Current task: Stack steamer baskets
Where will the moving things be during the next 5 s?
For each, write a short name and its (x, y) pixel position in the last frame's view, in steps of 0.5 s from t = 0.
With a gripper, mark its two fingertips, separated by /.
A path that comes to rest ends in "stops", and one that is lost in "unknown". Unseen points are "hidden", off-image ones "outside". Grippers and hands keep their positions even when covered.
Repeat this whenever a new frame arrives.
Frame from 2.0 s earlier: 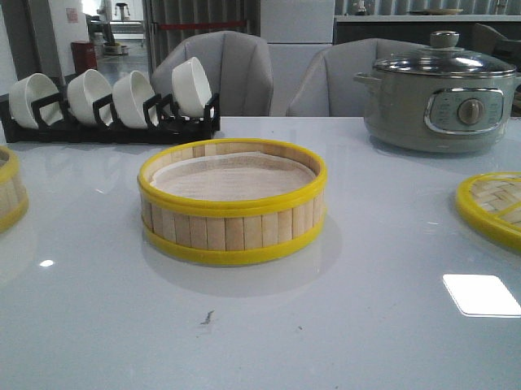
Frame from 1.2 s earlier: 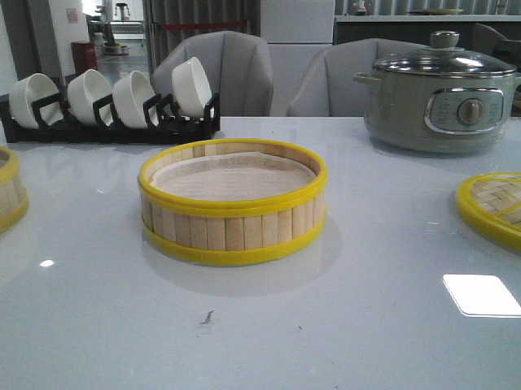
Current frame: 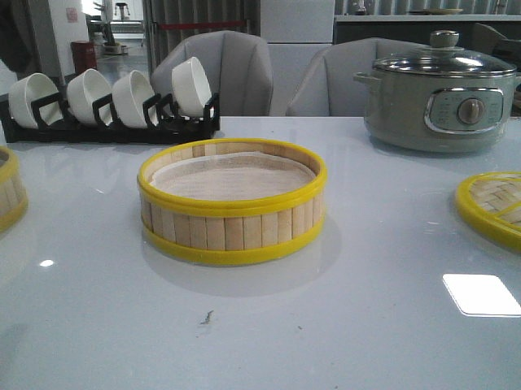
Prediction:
bamboo steamer basket with yellow rims: (11, 188) (11, 188) (11, 188) (11, 188) (12, 188) (28, 164) (76, 129) (204, 131) (228, 152) stops
robot's left gripper: outside/(19, 87) outside/(29, 154) (4, 188)/(53, 190) (9, 206)/(55, 207) (20, 208)/(42, 209) (23, 202)/(35, 203) (138, 114)/(149, 114) (286, 130)/(298, 133) (315, 165)/(326, 169) (317, 157)/(331, 162) (293, 140)/(325, 153)

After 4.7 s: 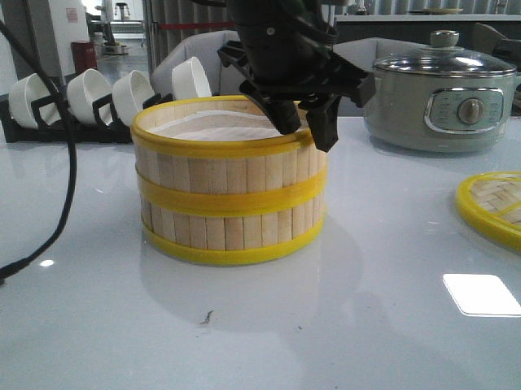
robot's left gripper: (304, 146)/(332, 157) (294, 95)/(327, 106) (266, 27)/(298, 34) outside outside outside outside stops

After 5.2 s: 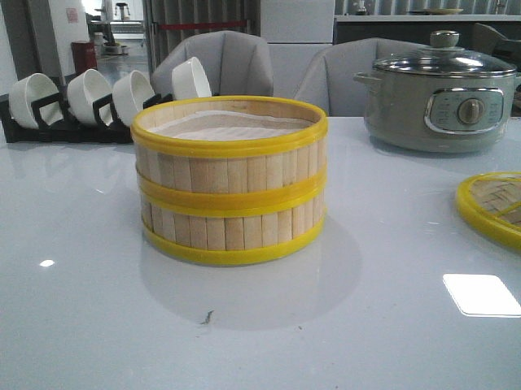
woven steamer lid with yellow rim: (495, 209) (495, 209) (495, 209) (495, 209) (495, 209) (495, 209) (494, 209) (493, 209) (484, 178) (433, 93) (344, 63)
robot's right gripper: outside outside outside outside outside outside outside outside outside (469, 28)/(489, 29) outside

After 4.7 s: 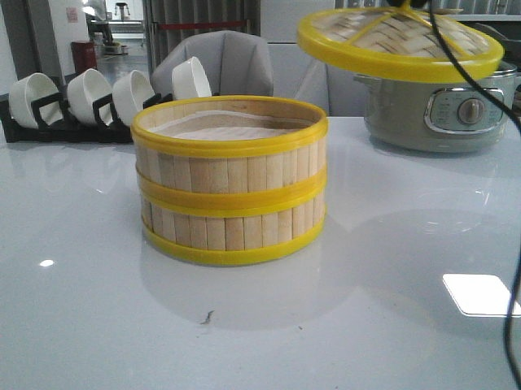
woven steamer lid with yellow rim: (400, 45) (300, 77) (221, 102) (225, 100) (227, 109) (228, 115) stops
robot's right gripper: outside outside (228, 37)/(246, 37) (231, 32)/(249, 31) (232, 47)/(249, 46) (228, 49)/(254, 47) outside outside outside outside outside

